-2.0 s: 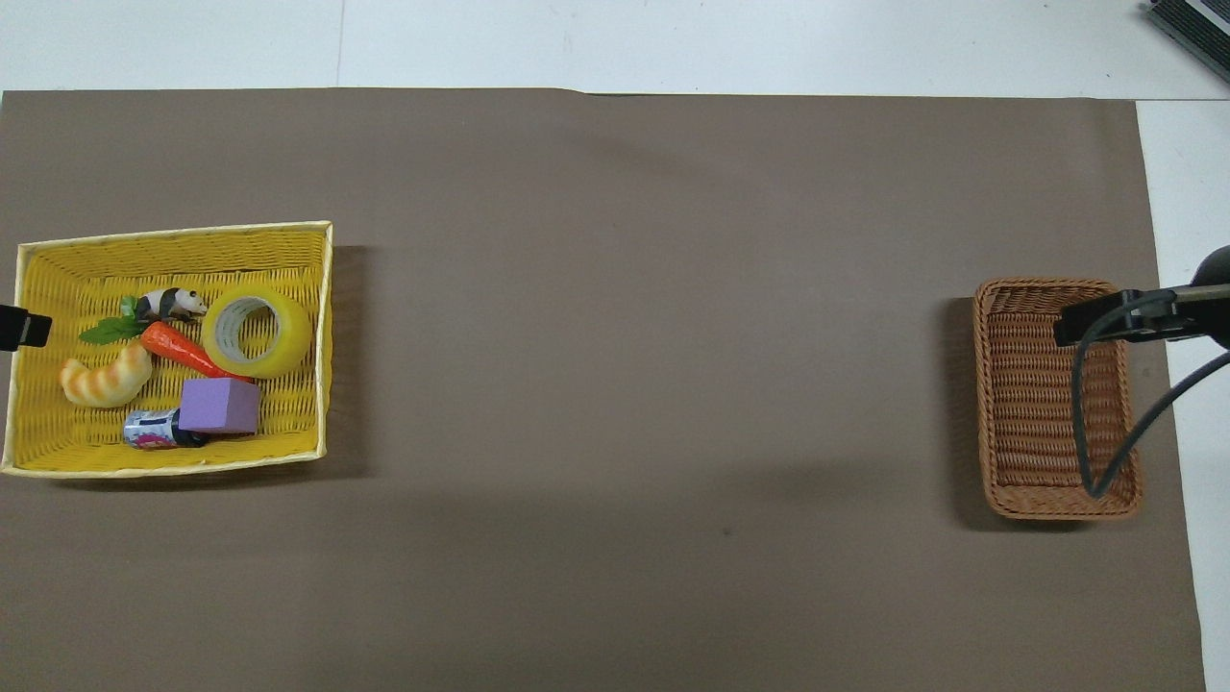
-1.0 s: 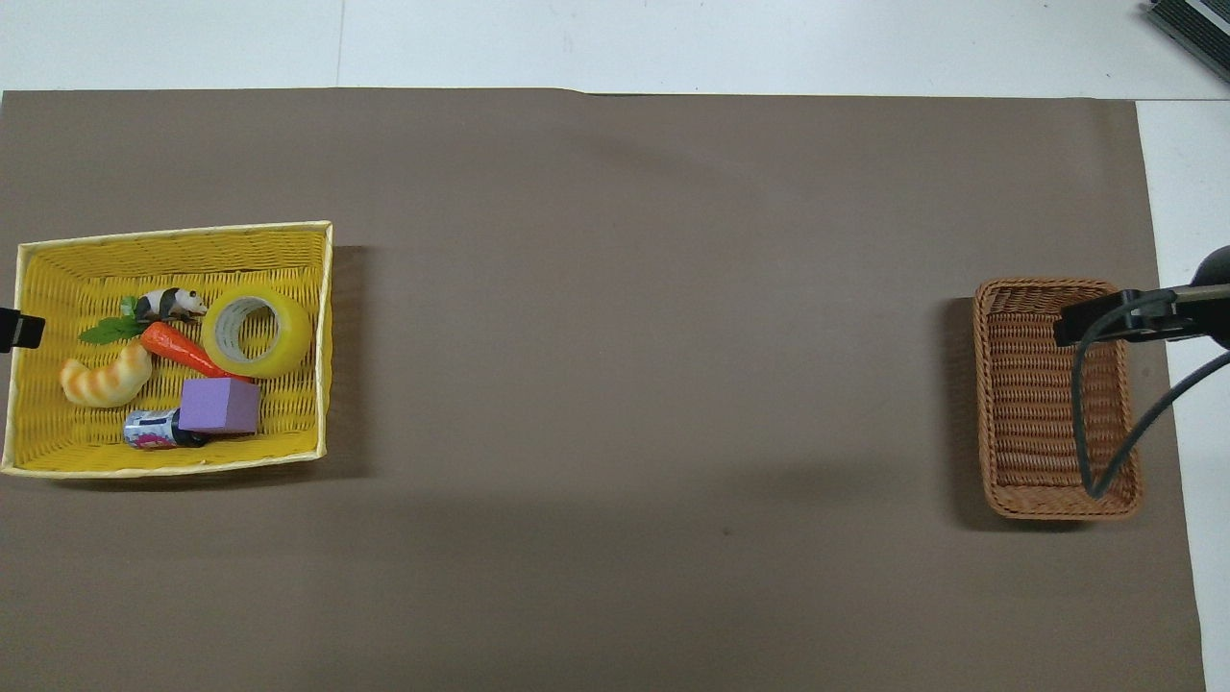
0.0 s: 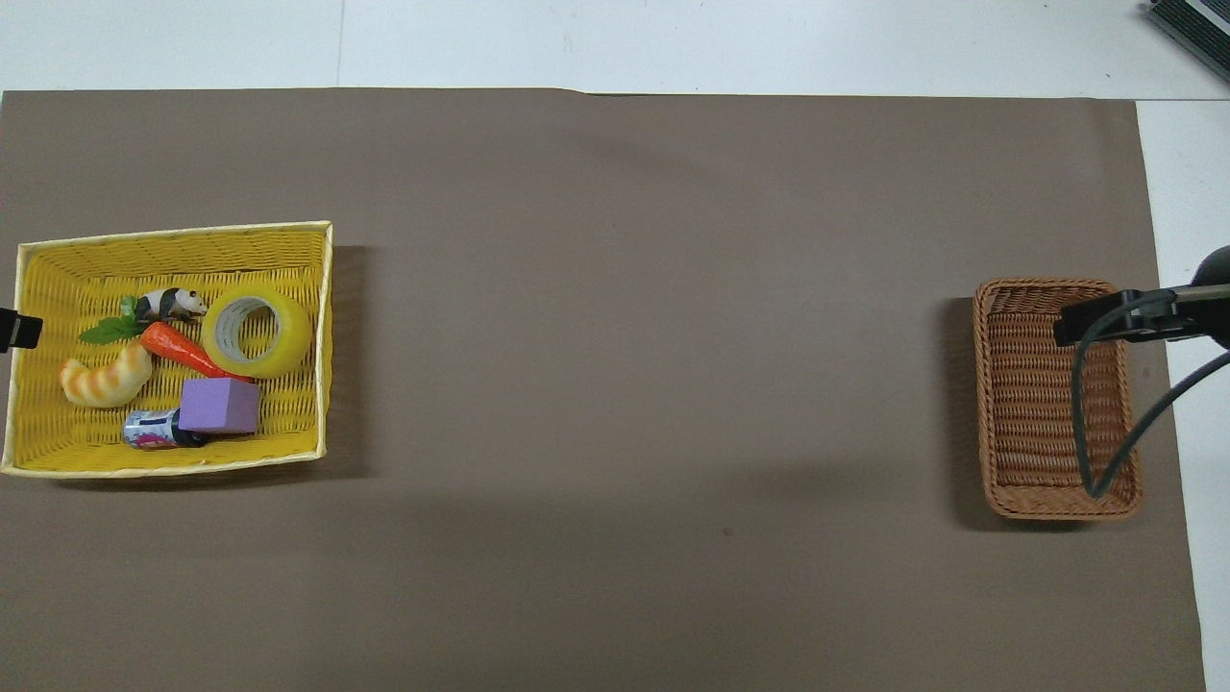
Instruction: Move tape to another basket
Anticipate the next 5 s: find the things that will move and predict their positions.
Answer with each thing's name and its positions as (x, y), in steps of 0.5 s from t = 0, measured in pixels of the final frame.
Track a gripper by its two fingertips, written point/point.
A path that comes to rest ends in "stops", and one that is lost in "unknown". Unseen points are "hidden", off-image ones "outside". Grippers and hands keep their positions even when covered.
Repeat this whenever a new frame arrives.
yellow tape roll: (256, 331) (256, 331) (256, 331) (256, 331) (256, 331) (256, 331) (256, 331) (256, 331) (254, 329) (246, 316) (288, 297)
robot's left gripper: (23, 330)/outside (20, 330)/outside (22, 331)/outside (30, 322)/outside (105, 318)/(4, 304) (161, 322)/(74, 313) (220, 320)/(146, 313) (237, 329)/(167, 322) (233, 338)/(200, 334) (204, 309)/(188, 308) (238, 290)/(220, 288)

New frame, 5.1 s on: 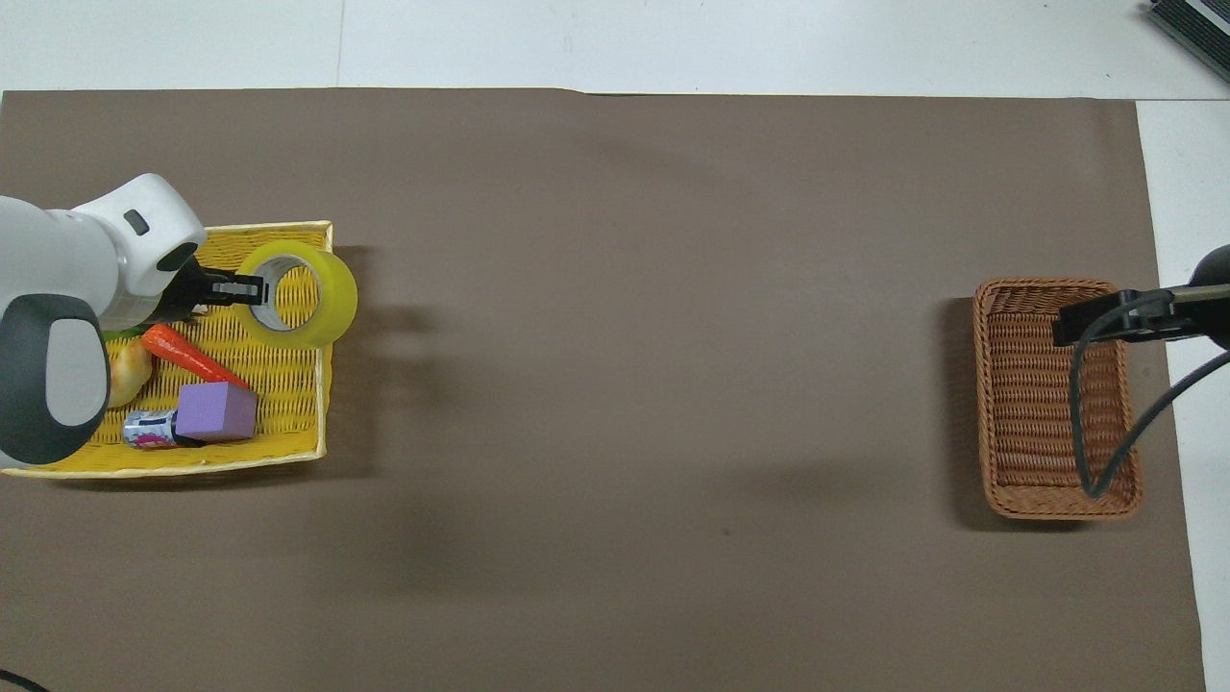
yellow tape roll: (296, 294) (404, 285) (510, 292) (529, 293) (529, 293) (533, 295) (538, 298) (538, 298) (538, 298) (540, 300) (540, 309)
robot's left gripper: (258, 289)/(240, 287) (369, 283)/(352, 284) (475, 294)/(458, 297) (490, 294)/(474, 297) (491, 294)/(474, 297) (497, 297)/(480, 300) (500, 299)/(483, 302) (500, 300)/(484, 302) (501, 300)/(484, 303) (504, 301)/(487, 304) (512, 292)/(471, 299)
robot's right gripper: (1166, 327)/(1062, 332) (1166, 327)/(1062, 332) (1172, 327)/(1068, 332) (1103, 334)/(1008, 342) (902, 355)/(831, 367) (748, 366)/(693, 372) (662, 325)/(605, 321) (625, 303)/(564, 299) (606, 305)/(542, 301) (574, 310)/(545, 309) (560, 311)/(559, 311)

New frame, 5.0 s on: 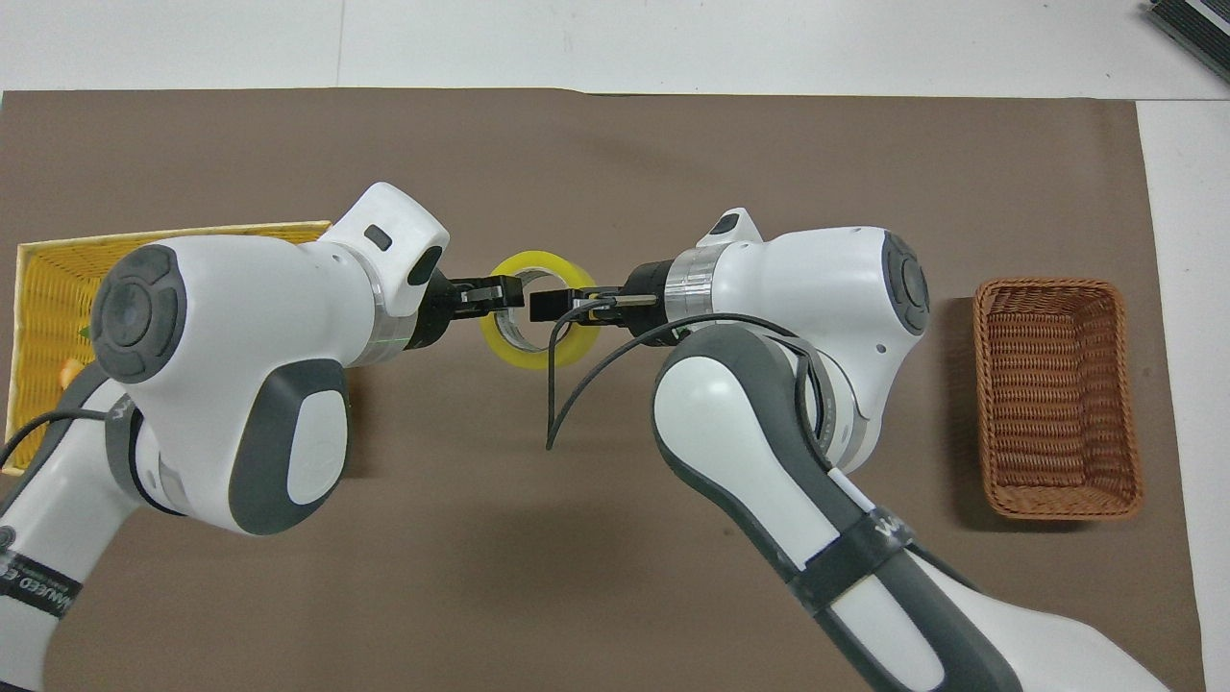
yellow tape roll: (540, 309) (548, 315) (613, 330) (767, 325) (887, 316) (954, 336) (1082, 360) (1078, 400) (1084, 398) (1080, 399) (1074, 399)
robot's left gripper: (512, 292)/(469, 299) (456, 286)/(375, 297) (312, 261)/(219, 251) (137, 283)/(22, 264) (118, 305)/(1, 282) stops
robot's right gripper: (560, 311)/(560, 311) (563, 317)/(563, 317) (626, 332)/(626, 332) (777, 323)/(777, 323) (901, 307)/(901, 307) (971, 329)/(971, 329) (1119, 352)/(1119, 352) (1124, 390)/(1092, 396) (1153, 383)/(1076, 397) (1151, 332)/(1069, 353) (1102, 255)/(1008, 275)

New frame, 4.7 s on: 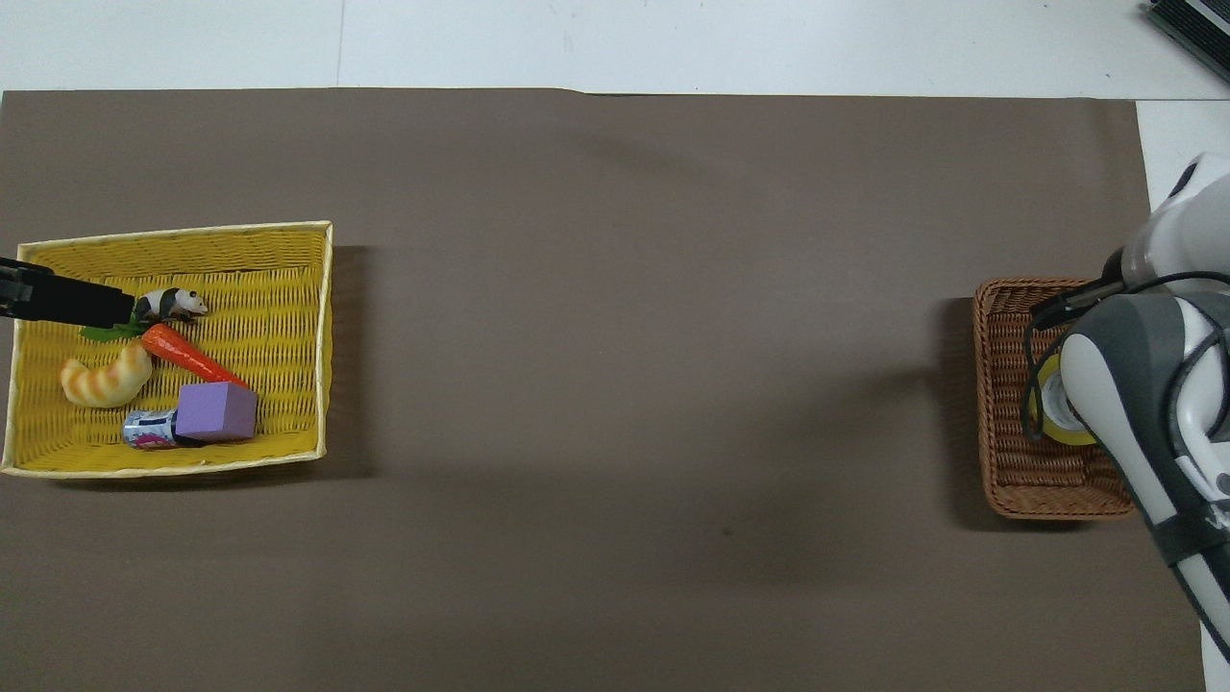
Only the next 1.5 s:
robot's right gripper: (1139, 288)/(1051, 314) (1088, 258)/(992, 269) (1183, 302)/(1074, 302) (1201, 307)/(1089, 306)

